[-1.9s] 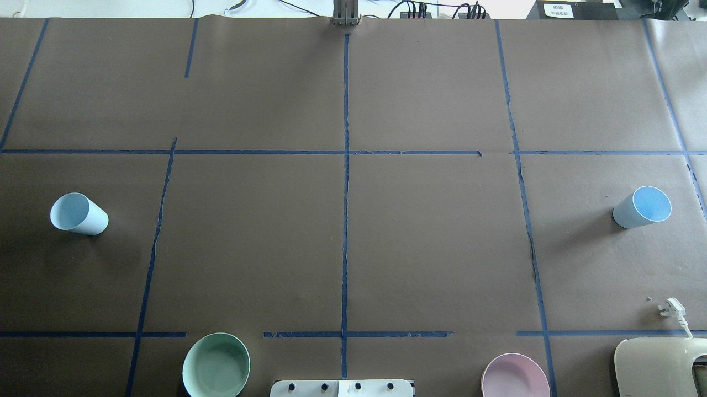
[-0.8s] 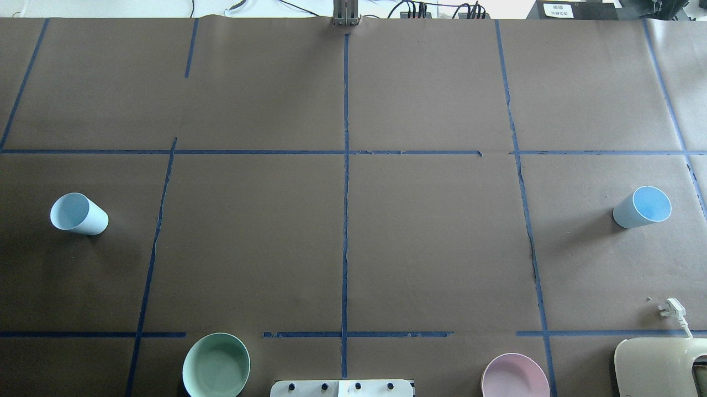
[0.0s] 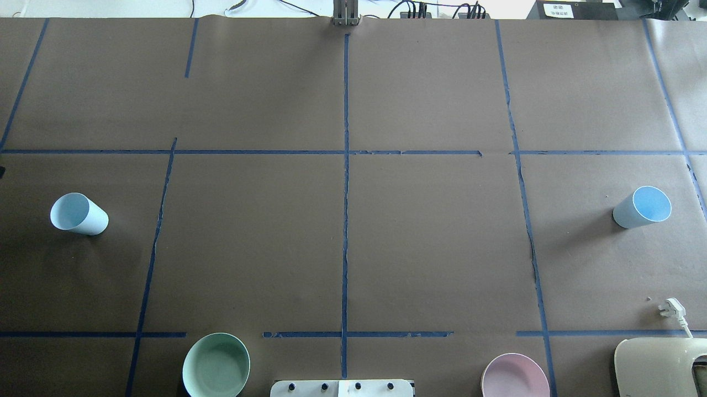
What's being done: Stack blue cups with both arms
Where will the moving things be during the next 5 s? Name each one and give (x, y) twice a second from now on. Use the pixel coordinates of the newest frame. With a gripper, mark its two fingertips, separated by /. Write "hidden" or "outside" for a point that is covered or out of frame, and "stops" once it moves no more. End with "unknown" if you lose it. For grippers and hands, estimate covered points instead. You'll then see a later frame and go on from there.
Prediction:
pale blue cup: (78, 214) (78, 214) (78, 215) (85, 215) (154, 184) (247, 180) (333, 190) (345, 192) (351, 193) stops
robot's left gripper: outside/(23, 184) (24, 205)/(65, 208) (42, 219)/(72, 220) (72, 218)/(74, 218) (136, 189)/(138, 189) (257, 188)/(259, 188) (330, 195)/(332, 194) (334, 202)/(337, 201) (294, 187)/(328, 186) (149, 136)/(190, 145) outside

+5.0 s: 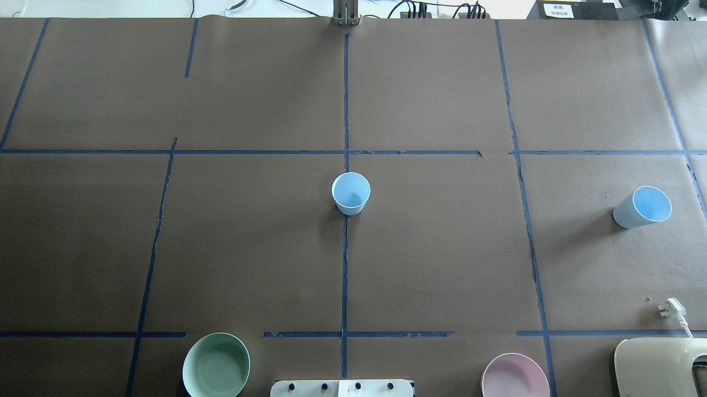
blue cup: (643, 207) (643, 207) (643, 207) (643, 207) (643, 207) (630, 196) (587, 170) (498, 161) (387, 163) (348, 175) (350, 187)
robot's right gripper: outside outside (678, 193)/outside (647, 195)/(685, 195) (640, 208)/(670, 207) (642, 202)/(643, 202) (577, 166)/(579, 167) (453, 151)/(454, 151) (372, 163)/(374, 164) (360, 185)/(362, 185) (356, 189)/(371, 195)

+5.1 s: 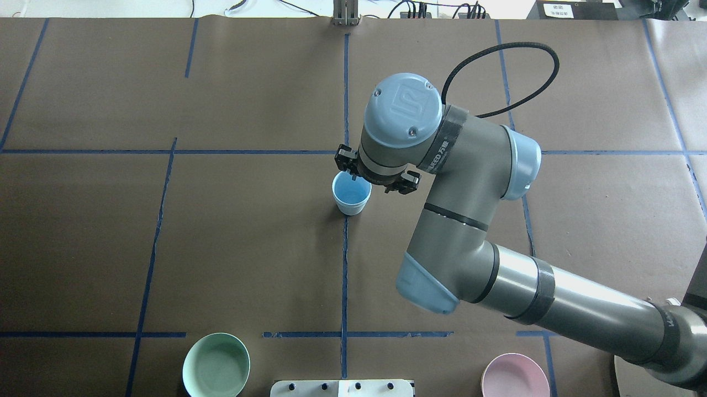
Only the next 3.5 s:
robot's right gripper: (353, 183)/(379, 192) (427, 126)/(472, 135) (599, 125)/(641, 121) outside outside stops

